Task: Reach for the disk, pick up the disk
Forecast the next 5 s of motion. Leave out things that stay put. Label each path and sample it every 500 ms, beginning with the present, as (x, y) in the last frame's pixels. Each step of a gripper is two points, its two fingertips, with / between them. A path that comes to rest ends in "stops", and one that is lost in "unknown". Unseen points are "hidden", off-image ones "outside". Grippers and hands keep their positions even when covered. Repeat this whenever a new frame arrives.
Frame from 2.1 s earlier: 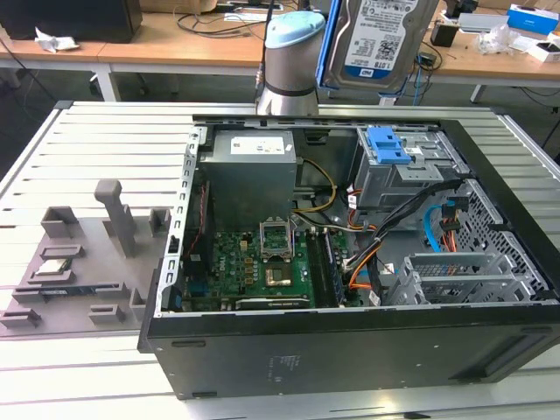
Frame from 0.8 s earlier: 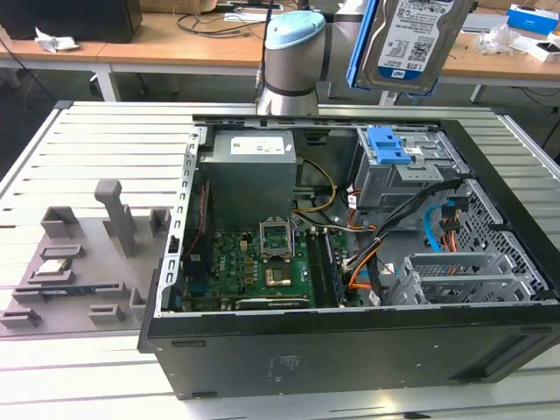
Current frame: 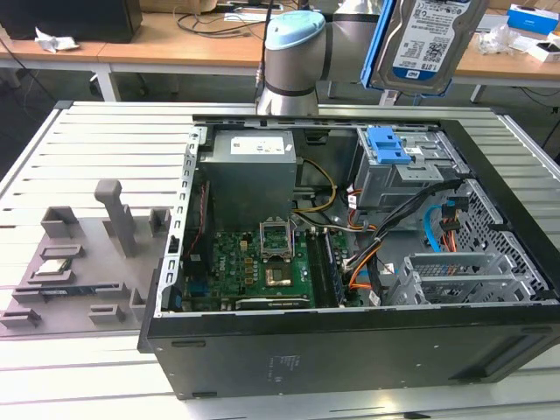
hard disk in blue caddy: (427, 27) (429, 28) (430, 29) (432, 30) (436, 33) (440, 37) (441, 39) (443, 41) (446, 43) (448, 46) (451, 48)
black robot gripper: outside outside outside (444, 2)/(436, 0) (448, 5)/(439, 1) (452, 9)/(443, 3) (455, 11)/(445, 5) (457, 13)/(448, 6) (460, 15)/(450, 8) (462, 18)/(453, 10) (465, 20)/(455, 12)

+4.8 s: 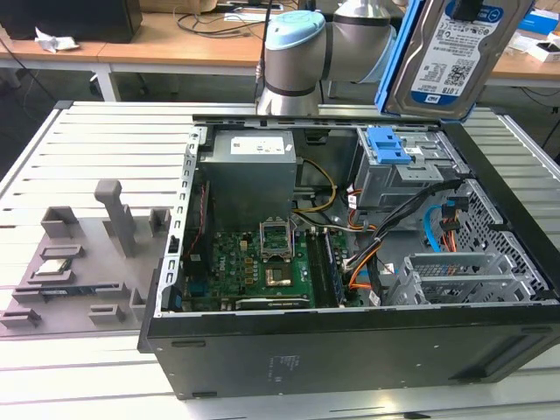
hard disk in blue caddy: (450, 47) (452, 49) (456, 54) (463, 61) (470, 68) (478, 76) (485, 83) (492, 90) (499, 97) (506, 104) (514, 113)
black robot gripper: (464, 19)/(454, 11) (466, 21)/(456, 13) (471, 26)/(461, 17) (480, 33)/(469, 24) (487, 39)/(476, 30) (496, 47)/(484, 38) (505, 56)/(492, 46) (515, 64)/(501, 54) (524, 73)/(510, 61) (534, 81)/(518, 69) (541, 90)/(528, 78)

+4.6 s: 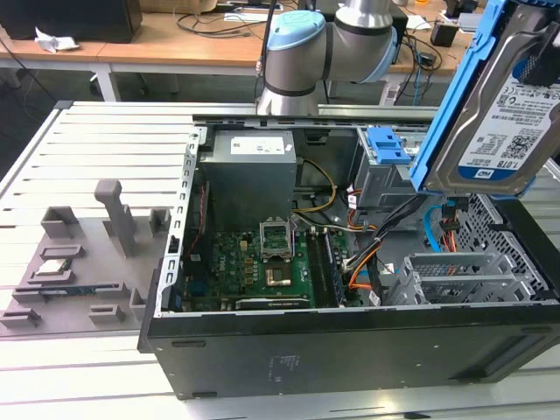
hard disk in blue caddy: (507, 105) (515, 115) (523, 126) (531, 136) (539, 147) (548, 157) (545, 174) (534, 174) (518, 165) (521, 163) (525, 162)
black robot gripper: (536, 83)/(520, 71) (542, 92)/(530, 79) (548, 102)/(540, 88) (555, 111)/(550, 96) (558, 118)/(558, 103) outside outside outside (555, 161)/(538, 145) (557, 160)/(541, 144) (558, 158)/(543, 143)

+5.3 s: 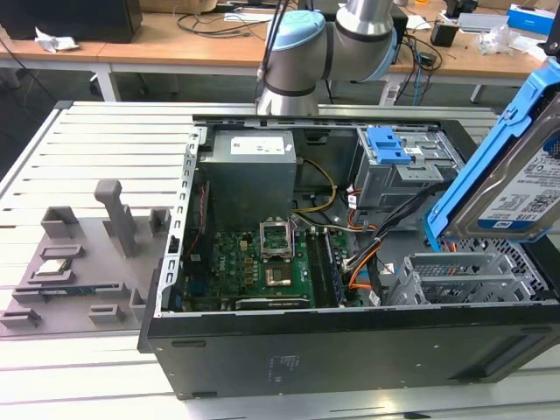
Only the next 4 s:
hard disk in blue caddy: (527, 161) (522, 167) (518, 173) (513, 179) (508, 186) (501, 195) (497, 200) (494, 203) (493, 206)
black robot gripper: (558, 157)/(545, 143) (554, 164)/(540, 149) (549, 170)/(535, 156) (543, 177)/(530, 162) (538, 183)/(524, 169) (530, 194)/(518, 180) (525, 200)/(514, 187) (522, 205)/(511, 191) (520, 207)/(508, 193)

